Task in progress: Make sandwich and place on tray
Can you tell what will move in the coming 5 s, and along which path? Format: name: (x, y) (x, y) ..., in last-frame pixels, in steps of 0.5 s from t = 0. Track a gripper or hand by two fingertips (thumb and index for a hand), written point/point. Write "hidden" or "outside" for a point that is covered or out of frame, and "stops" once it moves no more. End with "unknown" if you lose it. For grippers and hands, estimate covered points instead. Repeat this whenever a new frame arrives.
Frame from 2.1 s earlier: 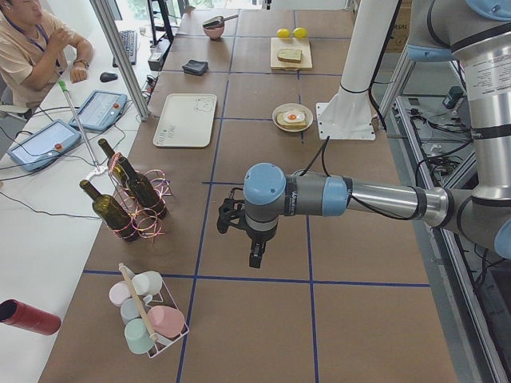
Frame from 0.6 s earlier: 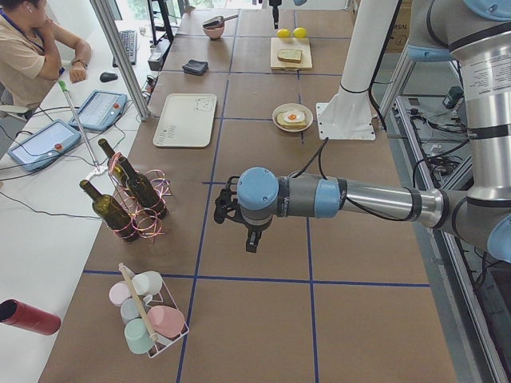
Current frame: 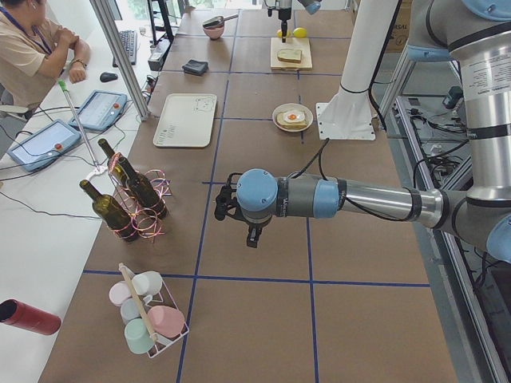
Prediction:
plain bread slice: (289, 55) (289, 55) (289, 55) (289, 55) (289, 57) (287, 62) (285, 66) (285, 79) (289, 96) (295, 109) (294, 111)
hand on the left: (62, 29)/(70, 33) (53, 21)/(53, 18) (52, 20)/(50, 16) (51, 20)/(47, 15) (50, 19)/(45, 14) (50, 19)/(44, 14) (50, 18)/(44, 14) (50, 19)/(45, 14) (53, 20)/(49, 16) (58, 28)/(56, 26) (64, 46)/(65, 48)
robot's right gripper: (285, 45)/(284, 40) (287, 51)/(287, 47) (288, 55)/(289, 50) (289, 55)/(289, 53) (290, 54)/(290, 53) (291, 54)/(291, 54) (288, 59)/(288, 59) (282, 73)/(282, 73) (287, 94)/(287, 94) (293, 105)/(293, 105) (292, 109)/(292, 109)

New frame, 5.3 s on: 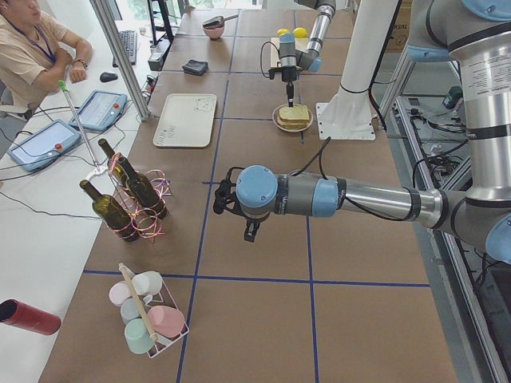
robot's left gripper: (252, 232)/(260, 205) (252, 232)/(260, 205) (252, 233)/(260, 205) (253, 231)/(261, 204) (254, 211)/(260, 185) (271, 176)/(274, 154) (288, 155)/(289, 135) (294, 137)/(293, 126) (299, 134)/(298, 128) stops
robot's right gripper: (292, 109)/(292, 110) (290, 109)/(290, 109) (289, 109)/(289, 109) (288, 105)/(287, 106) (287, 85)/(287, 87) (278, 67)/(280, 67) (276, 61)/(278, 61) stops

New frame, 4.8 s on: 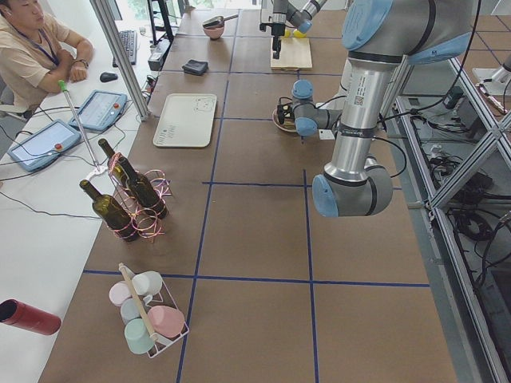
plain bread slice: (291, 113) (291, 113) (291, 113) (291, 113) (292, 112) (292, 111) (287, 103) (267, 99) (235, 99) (203, 100) (189, 108)
round cream plate: (292, 117) (292, 117) (292, 117) (292, 117) (293, 116) (293, 115) (288, 107) (268, 103) (236, 104) (205, 105) (190, 113)
bread slice with fried egg: (291, 119) (291, 119) (291, 119) (291, 119) (292, 118) (292, 117) (287, 108) (267, 105) (235, 105) (204, 106) (190, 114)
robot's left gripper: (299, 133)/(298, 128) (299, 134)/(298, 130) (298, 133)/(298, 131) (298, 134)/(298, 131) (298, 134)/(298, 132) (298, 130)/(298, 129) (298, 122)/(297, 121) (285, 110)/(285, 110) (254, 108)/(253, 107) (221, 114)/(220, 113) (208, 121)/(207, 120)

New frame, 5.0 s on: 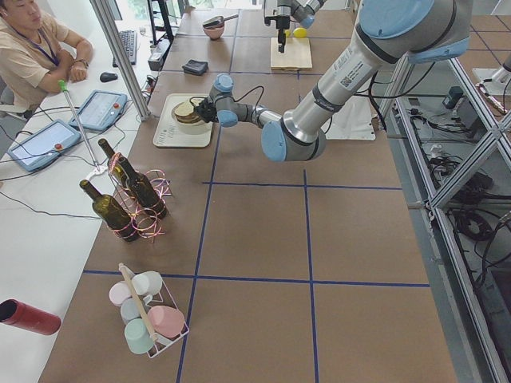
robot's left gripper: (207, 121)/(207, 120) (205, 122)/(204, 121) (205, 120)/(202, 117) (212, 122)/(209, 119) (229, 134)/(227, 129) (249, 164)/(248, 157) (244, 206)/(248, 198) (235, 242)/(240, 232) (226, 254)/(231, 243) (230, 261)/(238, 241) (235, 263)/(245, 236)
robot's right gripper: (281, 54)/(283, 55) (281, 54)/(283, 55) (280, 53)/(282, 54) (279, 49)/(281, 51) (277, 43)/(280, 45) (278, 39)/(279, 38) (283, 33)/(282, 30) (284, 28)/(282, 24) (280, 24)/(278, 20) (276, 14)/(274, 9) (275, 7)/(273, 1)

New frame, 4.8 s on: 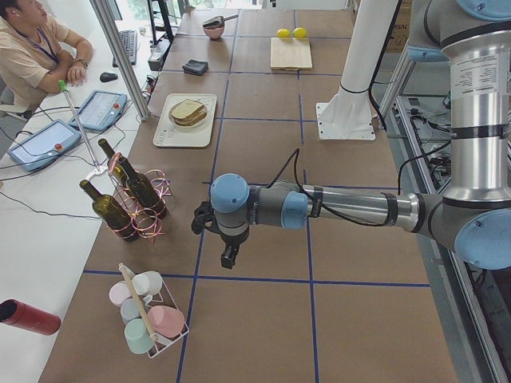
hand on the left: (69, 57)/(73, 62) (69, 57)/(73, 62) (69, 57)/(73, 62) (69, 57)/(73, 62) (69, 57)/(73, 62) (69, 57)/(73, 62) (68, 56)/(71, 61) (64, 54)/(68, 59) (60, 51)/(64, 56) outside outside
hand on the right: (68, 77)/(70, 83) (68, 77)/(71, 84) (68, 77)/(71, 85) (68, 77)/(71, 85) (68, 77)/(71, 85) (68, 77)/(70, 85) (64, 75)/(67, 82) (53, 69)/(57, 77) (43, 62)/(48, 72) (35, 45)/(37, 50) (28, 26)/(26, 26)
robot's left gripper: (232, 263)/(242, 236) (241, 265)/(250, 238) (242, 266)/(251, 238) (249, 272)/(255, 244) (247, 274)/(253, 246) (245, 272)/(251, 243) (248, 275)/(254, 246) (251, 278)/(255, 248) (249, 280)/(253, 249) (249, 280)/(252, 249) (244, 279)/(248, 247)

